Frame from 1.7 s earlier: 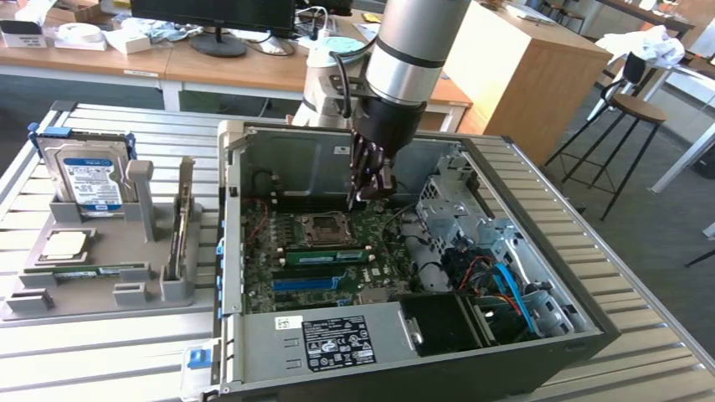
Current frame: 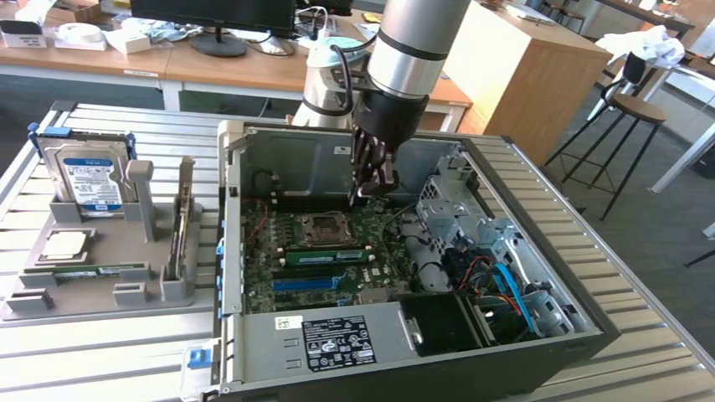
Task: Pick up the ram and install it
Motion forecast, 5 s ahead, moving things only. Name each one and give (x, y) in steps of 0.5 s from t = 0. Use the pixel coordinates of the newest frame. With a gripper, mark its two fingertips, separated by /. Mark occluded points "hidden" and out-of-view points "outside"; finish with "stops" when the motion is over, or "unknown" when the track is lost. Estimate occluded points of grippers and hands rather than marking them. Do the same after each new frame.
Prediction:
black robot gripper: (351, 205)/(353, 203) (351, 205)/(353, 203) (351, 205)/(353, 203) (351, 205)/(353, 203) (351, 205)/(353, 203) (352, 205)/(354, 203) (354, 205)/(356, 203) (360, 205)/(362, 203) (365, 205)/(368, 203) (370, 205)/(373, 203) (375, 205)/(377, 203)

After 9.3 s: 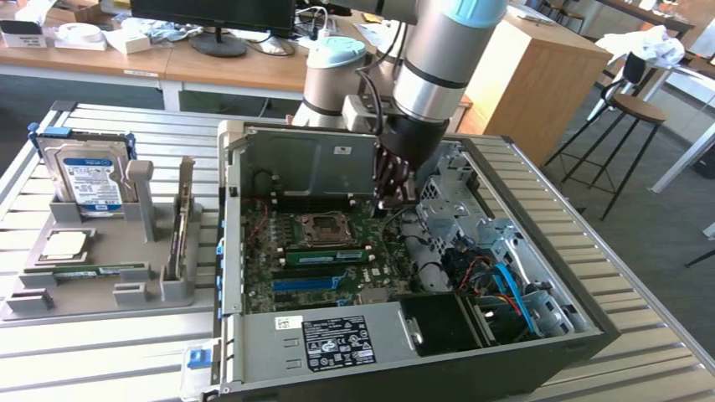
black robot gripper: (372, 218)/(374, 216) (371, 220)/(374, 218) (371, 222)/(373, 220) (370, 224)/(372, 222) (369, 226)/(371, 224) (368, 229)/(371, 226) (368, 230)/(370, 228) (367, 232)/(369, 230) stops

